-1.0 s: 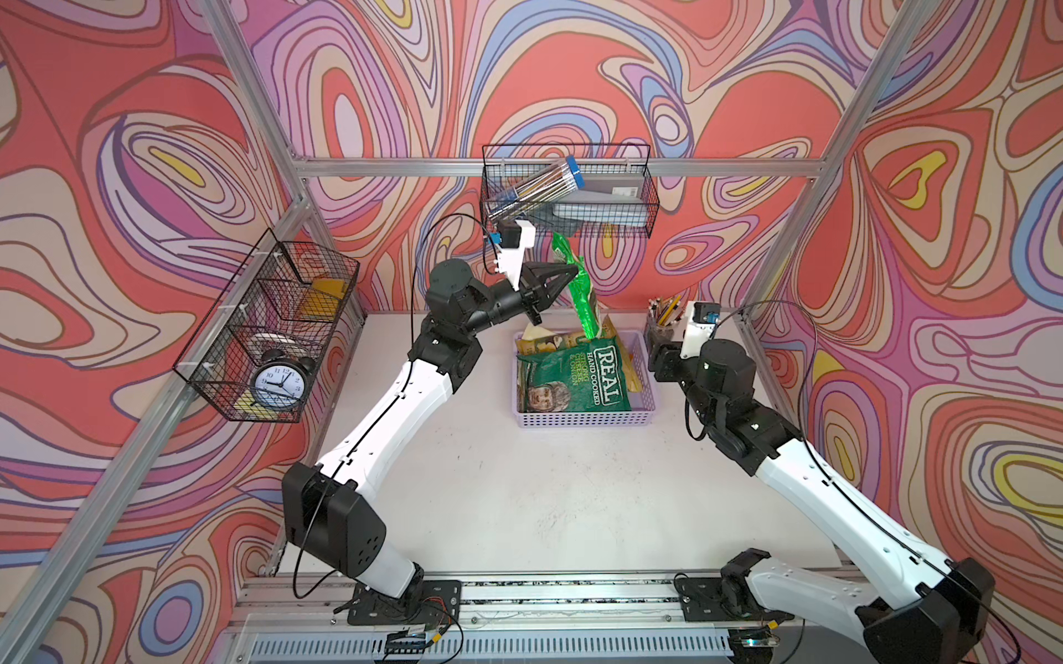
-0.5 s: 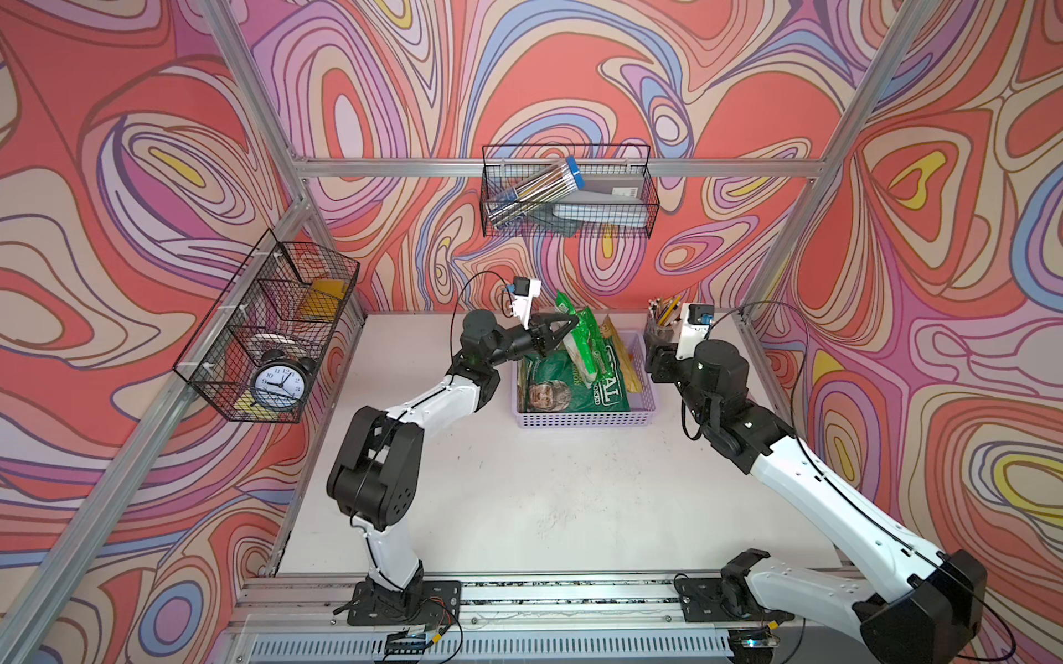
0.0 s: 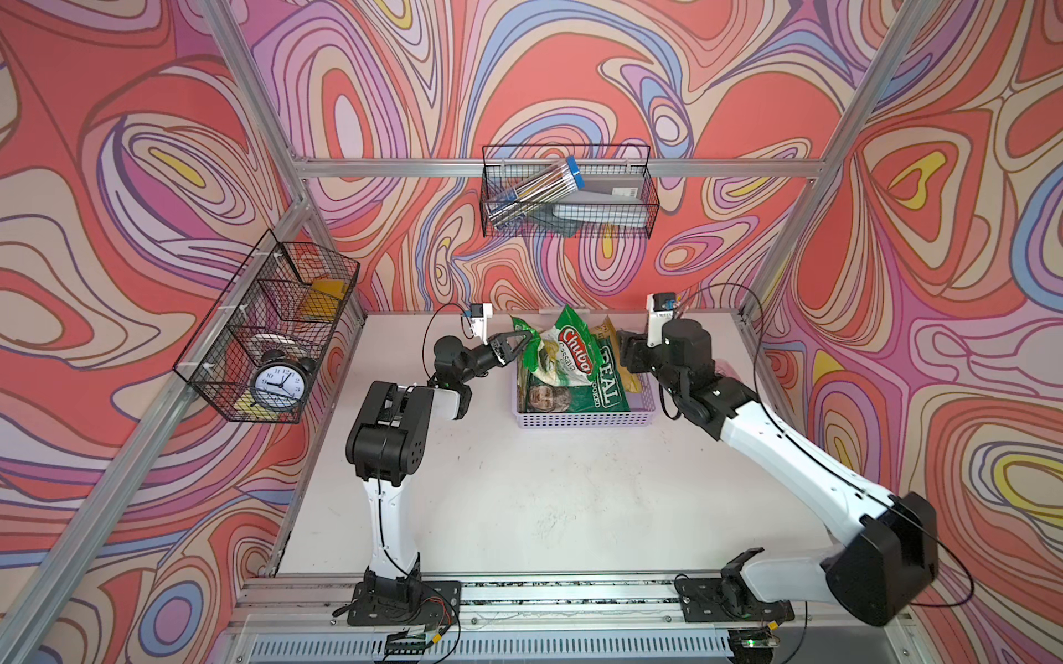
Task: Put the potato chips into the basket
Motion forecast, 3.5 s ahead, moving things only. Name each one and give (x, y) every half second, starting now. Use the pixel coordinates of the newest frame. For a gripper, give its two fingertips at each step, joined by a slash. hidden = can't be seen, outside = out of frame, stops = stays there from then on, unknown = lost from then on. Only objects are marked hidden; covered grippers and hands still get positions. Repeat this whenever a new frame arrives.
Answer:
robot's left gripper: (531, 334)/(532, 334) (531, 345)/(532, 345) (525, 348)/(525, 348) (512, 365)/(526, 363) (462, 341)/(496, 339) (405, 401)/(447, 399) (401, 418)/(440, 414) (398, 408)/(438, 402)
robot's right gripper: (620, 333)/(650, 331) (587, 352)/(605, 350) (615, 351)/(617, 351) (616, 352)/(639, 352) (661, 331)/(694, 336) (684, 401)/(720, 408) (686, 394)/(726, 402) (677, 382)/(717, 388)

